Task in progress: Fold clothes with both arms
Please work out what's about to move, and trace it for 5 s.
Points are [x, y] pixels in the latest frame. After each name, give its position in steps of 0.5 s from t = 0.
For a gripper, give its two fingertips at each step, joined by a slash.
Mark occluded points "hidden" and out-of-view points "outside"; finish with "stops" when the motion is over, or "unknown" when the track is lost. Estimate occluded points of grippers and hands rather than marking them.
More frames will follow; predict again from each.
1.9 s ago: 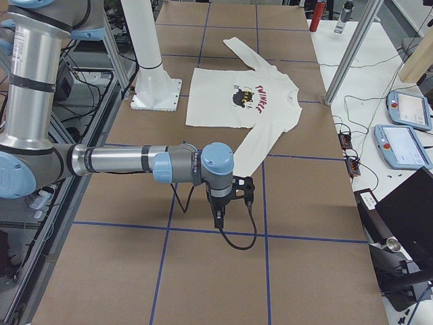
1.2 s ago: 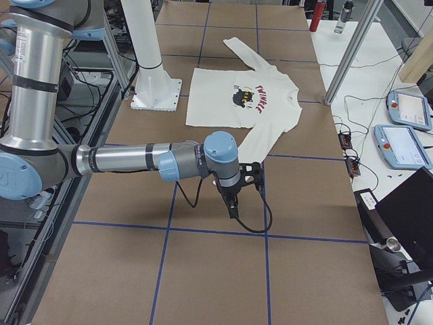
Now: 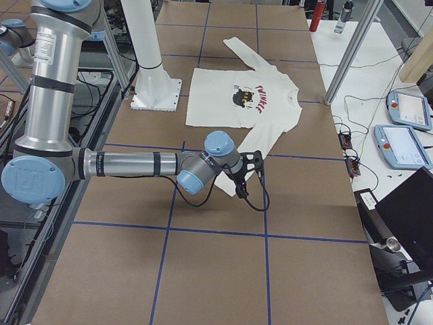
cream long-sleeve printed shirt: [247, 106] [247, 106] [247, 106] [247, 106] [247, 106] [247, 105] [247, 104] [247, 102] [246, 100] [245, 98] [244, 95]
robot's right gripper: [245, 174]/[246, 195] [239, 176]/[239, 193] [235, 185]/[235, 197] [234, 189]/[233, 200] [234, 189]/[234, 197] [235, 187]/[235, 187] [241, 165]/[241, 165] [263, 129]/[263, 130] [281, 88]/[281, 88] [285, 60]/[285, 60] [273, 58]/[273, 58]

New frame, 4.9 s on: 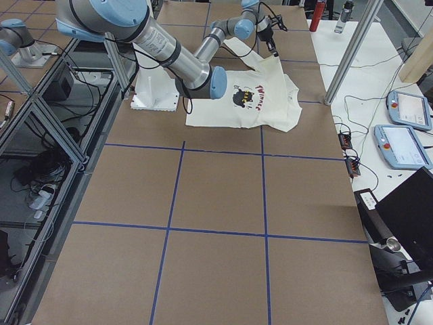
robot's left gripper: outside outside outside outside outside outside [244, 4]/[236, 10] [234, 21]/[226, 26] [230, 31]/[222, 37] [228, 35]/[221, 41] [229, 39]/[223, 44]
robot's right gripper: [276, 57]/[276, 57] [264, 60]/[264, 60] [264, 54]/[264, 54] [265, 49]/[264, 54] [274, 39]/[272, 48] [286, 48]/[286, 58] [287, 83]/[292, 96] [278, 120]/[287, 135] [267, 131]/[277, 148] stops

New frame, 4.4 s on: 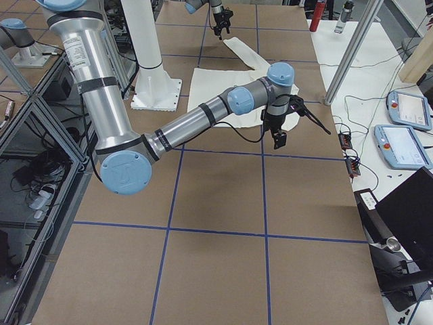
robot's left gripper: [228, 35]/[221, 40] [229, 38]/[223, 44] [228, 41]/[225, 44] [230, 40]/[230, 40] [249, 37]/[249, 37] [269, 38]/[269, 38] [281, 54]/[281, 54] [270, 83]/[270, 83] [263, 96]/[263, 97] [263, 89]/[259, 97] [266, 67]/[259, 76]
robot's right gripper: [266, 132]/[276, 148] [266, 132]/[276, 148] [266, 132]/[275, 148] [265, 135]/[275, 151] [262, 140]/[271, 156] [262, 142]/[271, 158] [264, 142]/[272, 159] [265, 143]/[273, 160] [265, 143]/[273, 161] [268, 137]/[276, 154] [271, 114]/[280, 129]

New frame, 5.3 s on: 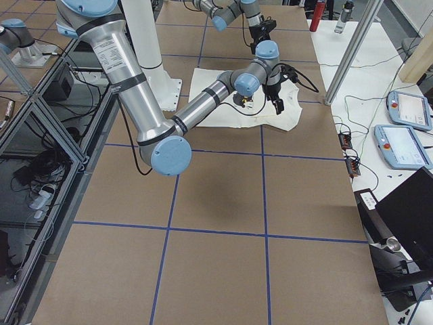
robot's left gripper: [268, 52]/[260, 60] [267, 40]/[259, 47] [264, 37]/[255, 44] stops
robot's right gripper: [270, 101]/[278, 113] [266, 93]/[272, 103] [260, 94]/[265, 102] [264, 94]/[269, 99] [264, 98]/[268, 101] [261, 103]/[265, 106] [262, 106]/[266, 109] stops

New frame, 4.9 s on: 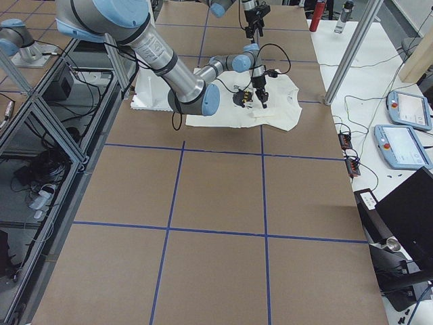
robot's left gripper: [261, 37]/[254, 44] [261, 37]/[254, 44] [261, 37]/[254, 44] [261, 37]/[253, 44] [260, 35]/[253, 42] [246, 36]/[242, 41] [220, 48]/[218, 52] [204, 60]/[205, 64] [202, 65]/[202, 69] [199, 67]/[199, 71] [199, 68]/[199, 71]
robot's right gripper: [265, 108]/[265, 109] [271, 109]/[271, 109] [275, 119]/[275, 119] [277, 120]/[280, 122] [270, 104]/[277, 112] [243, 96]/[244, 109] [209, 94]/[205, 109] [199, 95]/[194, 110] stops

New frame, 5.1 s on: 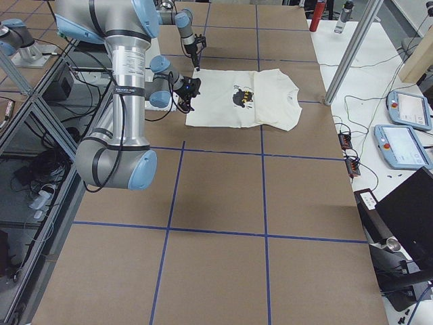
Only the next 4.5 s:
robot's right gripper: [199, 95]/[194, 110] [199, 95]/[194, 110] [199, 95]/[194, 110] [199, 95]/[194, 110] [199, 95]/[194, 110] [199, 95]/[194, 110] [199, 99]/[193, 113] [198, 111]/[192, 122] [195, 117]/[190, 126] [192, 120]/[188, 128]

